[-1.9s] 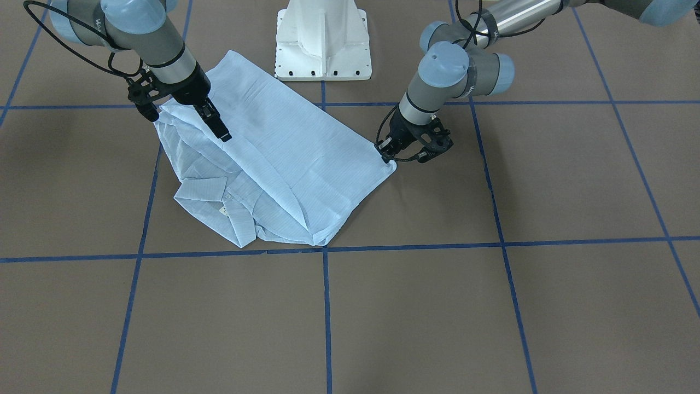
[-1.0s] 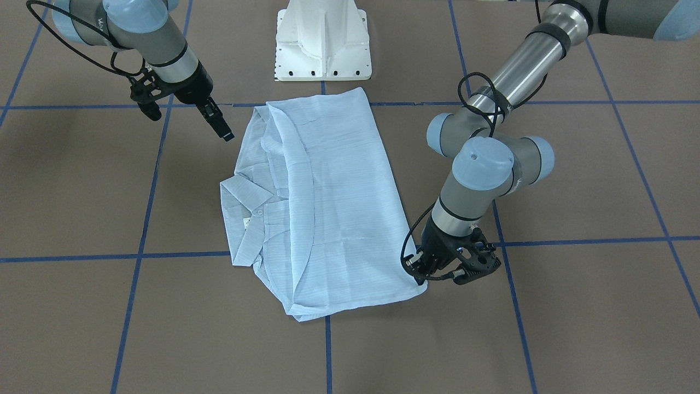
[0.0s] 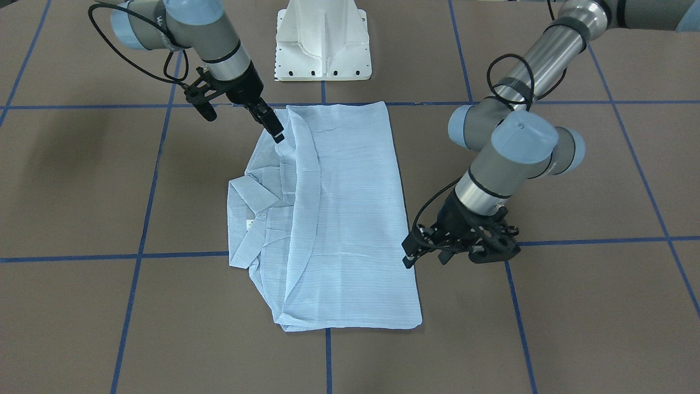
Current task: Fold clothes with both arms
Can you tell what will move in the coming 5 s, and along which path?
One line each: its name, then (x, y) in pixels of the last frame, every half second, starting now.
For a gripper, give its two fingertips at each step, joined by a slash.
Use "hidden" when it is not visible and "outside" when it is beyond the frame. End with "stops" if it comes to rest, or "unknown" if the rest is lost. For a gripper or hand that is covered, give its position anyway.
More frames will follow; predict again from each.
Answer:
robot's left gripper: (437, 264)/(408, 266) (483, 225)/(449, 221) (512, 220)/(477, 215) (516, 220)/(481, 215) (517, 219)/(482, 215) (517, 218)/(482, 214) (516, 216)/(481, 211) (515, 213)/(480, 207) (516, 209)/(481, 203) (513, 209)/(478, 203) (507, 205)/(474, 200)
robot's right gripper: (281, 140)/(261, 121) (308, 117)/(275, 110) (319, 123)/(283, 125) (318, 137)/(284, 142) (314, 148)/(282, 152) (296, 150)/(262, 154) (253, 141)/(216, 143) (249, 129)/(211, 127) (289, 121)/(256, 111) (291, 121)/(268, 104) (284, 128)/(269, 109)

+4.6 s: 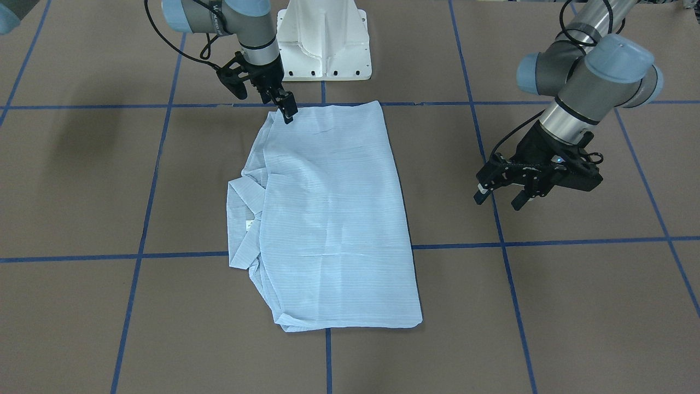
robot's left gripper: (512, 208)/(477, 202) (505, 204)/(473, 200) (504, 203)/(472, 199) (504, 203)/(472, 199) (505, 203)/(472, 199) (490, 191)/(459, 188) (423, 144)/(396, 146) (394, 113)/(369, 120) (387, 101)/(364, 108) (382, 102)/(366, 108) (373, 105)/(372, 105)
robot's right gripper: (289, 122)/(269, 104) (283, 129)/(269, 111) (282, 128)/(269, 111) (281, 127)/(269, 111) (277, 119)/(276, 118) (276, 112)/(276, 112) (274, 110)/(273, 110) (274, 106)/(274, 106) (276, 101)/(276, 101) stops

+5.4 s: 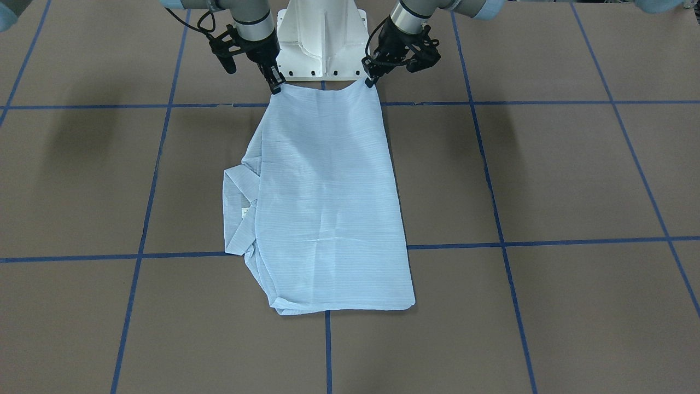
light blue shirt: (324, 204) (323, 199) (322, 195) (323, 205) (324, 218) (324, 228) stops
robot's left gripper: (368, 87)/(367, 87) (364, 63)/(364, 63) (373, 88)/(373, 88) (382, 141)/(382, 141) (382, 192)/(382, 192) (391, 247)/(391, 247) (399, 269)/(399, 269) (406, 273)/(399, 276) (417, 280)/(407, 285) (470, 263)/(459, 264) (600, 242)/(586, 239)
robot's right gripper: (277, 93)/(277, 93) (270, 74)/(270, 74) (264, 91)/(264, 91) (264, 146)/(264, 146) (268, 211)/(268, 211) (269, 252)/(269, 252) (268, 272)/(268, 272) (270, 281)/(269, 278) (271, 299)/(256, 273) (211, 290)/(186, 261) (94, 275)/(60, 256)

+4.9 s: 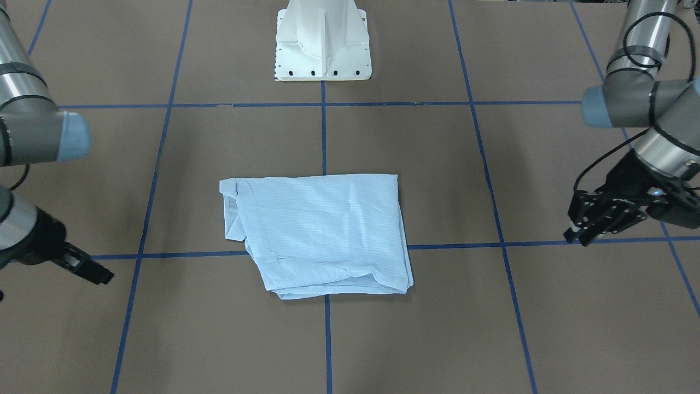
robot's left gripper: (575, 244)/(562, 241) outside/(688, 229) outside outside outside outside outside outside outside outside outside
robot's right gripper: (115, 279)/(83, 257) (13, 246)/outside outside outside outside stops

